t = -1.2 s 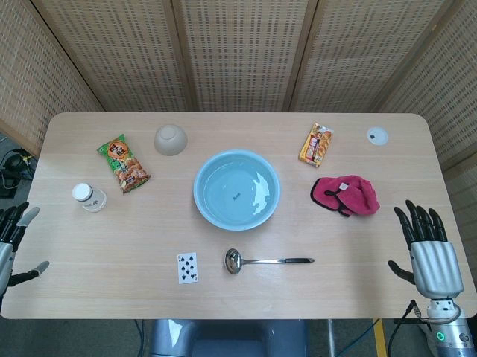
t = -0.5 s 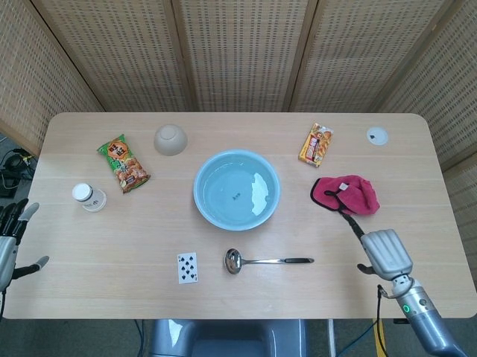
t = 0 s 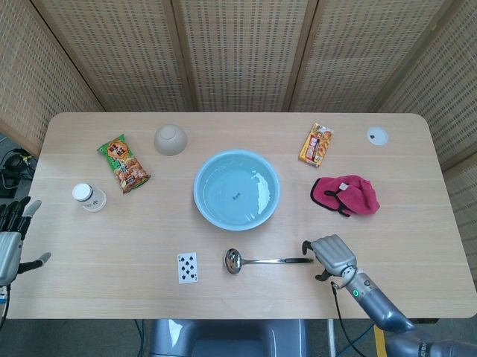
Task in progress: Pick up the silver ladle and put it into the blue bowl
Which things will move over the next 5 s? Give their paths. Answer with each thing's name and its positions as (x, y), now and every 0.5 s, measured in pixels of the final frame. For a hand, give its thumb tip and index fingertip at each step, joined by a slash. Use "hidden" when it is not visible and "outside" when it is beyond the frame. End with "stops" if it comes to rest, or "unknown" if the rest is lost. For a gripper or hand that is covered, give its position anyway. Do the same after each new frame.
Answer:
silver ladle with black handle: (267, 261) (267, 261) (267, 261) (267, 261) (269, 263) (274, 265) (283, 261) (285, 256) (277, 247) (266, 235) (260, 206)
right robot hand: (317, 277)/(304, 254) (299, 269)/(293, 253) (293, 266)/(289, 255) (291, 265)/(288, 258) (292, 264)/(290, 258) (299, 262)/(296, 257) (309, 261)/(306, 255) (313, 259)/(310, 253) (305, 250)/(303, 243) (295, 238)/(294, 231) (285, 210)/(284, 203)

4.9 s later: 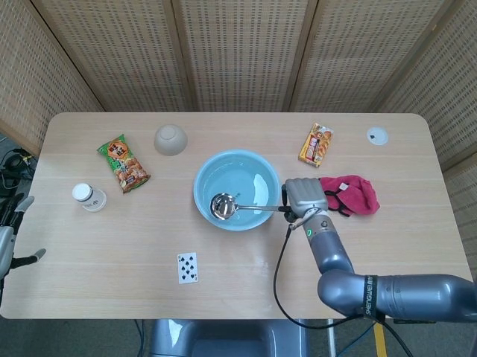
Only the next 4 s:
silver ladle with black handle: (259, 208) (262, 195) (253, 192) (254, 193) (249, 196) (252, 192) (256, 188) (265, 185) (275, 184)
left robot hand: (45, 250)/(34, 196) (41, 248)/(27, 196) (38, 247)/(23, 194) stops
right robot hand: (285, 213)/(285, 205) (282, 200)/(282, 193) (271, 195)/(269, 188) (268, 194)/(265, 188) (265, 198)/(263, 192) (268, 197)/(268, 190) (273, 193)/(274, 186) (281, 190)/(283, 183) (291, 189)/(292, 181)

